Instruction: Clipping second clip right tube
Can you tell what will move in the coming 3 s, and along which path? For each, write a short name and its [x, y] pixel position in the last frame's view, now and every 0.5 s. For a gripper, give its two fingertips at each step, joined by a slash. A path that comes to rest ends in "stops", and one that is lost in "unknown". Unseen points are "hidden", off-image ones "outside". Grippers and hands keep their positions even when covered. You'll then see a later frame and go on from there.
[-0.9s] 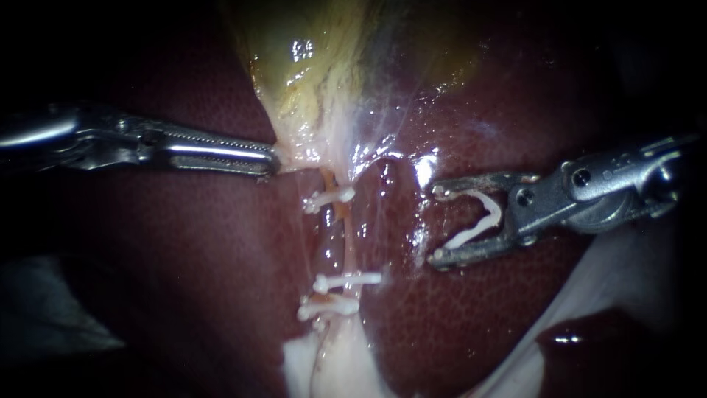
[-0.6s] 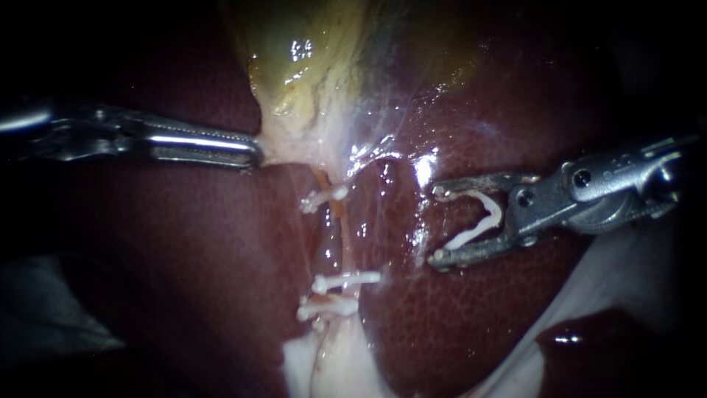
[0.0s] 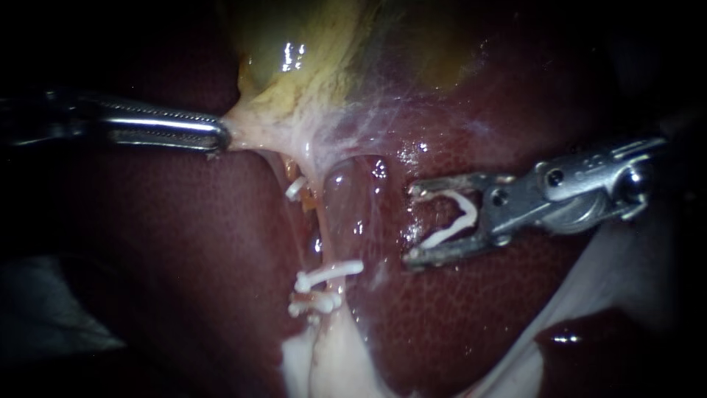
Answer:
white surgical clip: [449, 220] [386, 245] [345, 259] [327, 273] [327, 281] stops
right gripper: [410, 189]/[405, 261] [353, 224]/[342, 286] [313, 241]/[304, 295] [289, 259]/[292, 311] [287, 275]/[293, 316] [285, 282]/[290, 306] [284, 285]/[287, 298]

